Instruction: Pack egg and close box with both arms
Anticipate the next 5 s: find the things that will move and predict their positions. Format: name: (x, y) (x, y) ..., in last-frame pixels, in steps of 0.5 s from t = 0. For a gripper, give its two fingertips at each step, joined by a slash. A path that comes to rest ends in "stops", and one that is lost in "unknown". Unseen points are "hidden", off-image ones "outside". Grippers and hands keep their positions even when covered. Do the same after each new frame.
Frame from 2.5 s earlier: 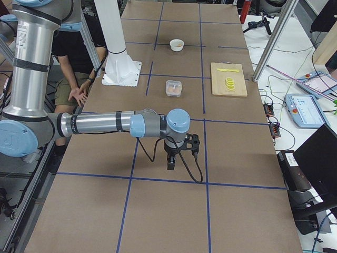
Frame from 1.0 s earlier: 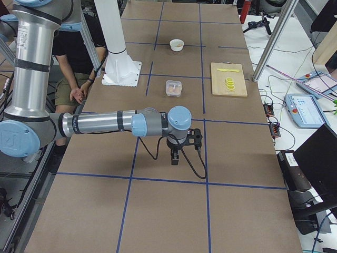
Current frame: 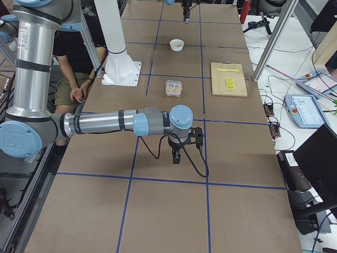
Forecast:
brown egg: (177, 46) (177, 46) (177, 46) (177, 46) (177, 45) (176, 45) (176, 45) (176, 45) (177, 47) (179, 53) (181, 59)
robot's left gripper: (183, 26)/(186, 28) (181, 36)/(186, 38) (178, 41)/(183, 43) (176, 43)/(181, 46) (175, 45)/(179, 48) (175, 45)/(179, 48) (175, 46)/(178, 48) (175, 46)/(178, 49) (175, 45)/(178, 47) (177, 46)/(180, 48) (181, 59)/(184, 61)

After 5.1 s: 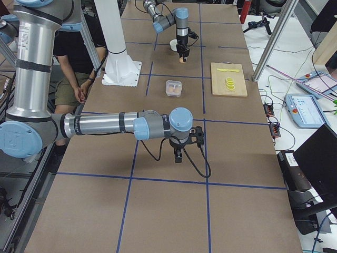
brown egg: (182, 60) (179, 69) (176, 78) (177, 80) (177, 83) (178, 85) (178, 85) (178, 85) (178, 85) (178, 85) hidden
robot's left gripper: (181, 63)/(184, 65) (176, 76)/(179, 78) (176, 79)/(179, 81) (177, 80)/(180, 82) (178, 82)/(180, 84) (177, 81)/(180, 84) (178, 77)/(182, 80) (184, 57)/(187, 60) (196, 41)/(198, 44) (202, 34)/(203, 37) (203, 31)/(203, 34)
robot's right gripper: (176, 142)/(177, 159) (176, 141)/(177, 158) (175, 141)/(176, 158) (174, 141)/(175, 158) (174, 141)/(175, 158) (174, 141)/(175, 158) (175, 137)/(176, 154) (176, 121)/(176, 136) (175, 100)/(173, 113) (173, 72)/(171, 83) (179, 57)/(176, 69)

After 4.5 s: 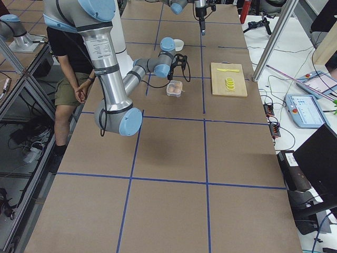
robot's left gripper: (202, 34)/(203, 37) (203, 30)/(203, 33) (202, 21)/(201, 25) (200, 7)/(198, 12) outside outside outside outside outside outside outside/(186, 1)
robot's right gripper: (174, 69)/(171, 81) (180, 57)/(177, 69) (193, 67)/(189, 81) (186, 112)/(186, 128) (178, 152)/(180, 171) (176, 156)/(179, 174) (179, 152)/(182, 169) (178, 150)/(181, 168) (181, 148)/(184, 166) (182, 150)/(185, 167) (184, 149)/(187, 167)

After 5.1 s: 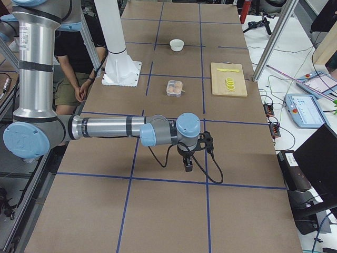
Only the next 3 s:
robot's right gripper: (184, 150)/(187, 168) (186, 149)/(189, 166) (184, 153)/(187, 170) (183, 160)/(185, 178) (184, 160)/(186, 178) (186, 158)/(190, 175) (188, 156)/(193, 173)

